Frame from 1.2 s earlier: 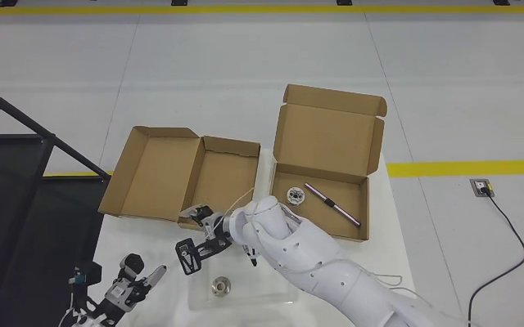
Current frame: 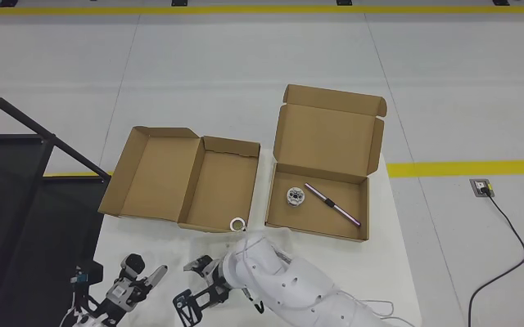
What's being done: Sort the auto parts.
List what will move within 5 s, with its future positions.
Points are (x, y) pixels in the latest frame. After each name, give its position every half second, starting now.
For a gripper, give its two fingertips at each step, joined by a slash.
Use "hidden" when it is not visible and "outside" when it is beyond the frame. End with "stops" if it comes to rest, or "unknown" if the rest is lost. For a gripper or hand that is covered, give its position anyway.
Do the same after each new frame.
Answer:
right gripper: (198, 304)/(183, 268) (209, 302)/(193, 269) (219, 299)/(203, 270) (222, 297)/(208, 273) (222, 295)/(211, 275) (223, 294)/(215, 278) (218, 278)/(212, 263) (213, 258)/(208, 244) (221, 235)/(217, 221) (232, 210)/(229, 196) (236, 210)/(232, 196)

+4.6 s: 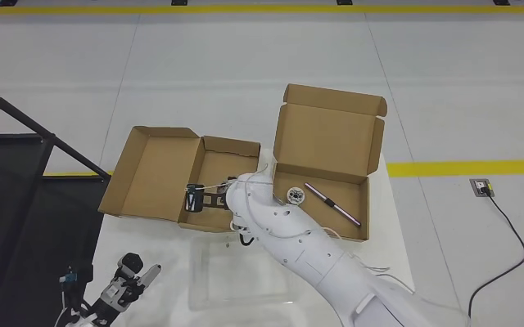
right gripper: (234, 205)/(231, 191) (237, 212)/(232, 197) (238, 215)/(234, 200) (236, 220)/(230, 193) (217, 221)/(211, 188) (196, 220)/(193, 184) (189, 222)/(190, 183) (199, 228)/(207, 191) (203, 227)/(225, 191) (235, 238)/(278, 208) (250, 244)/(302, 217)

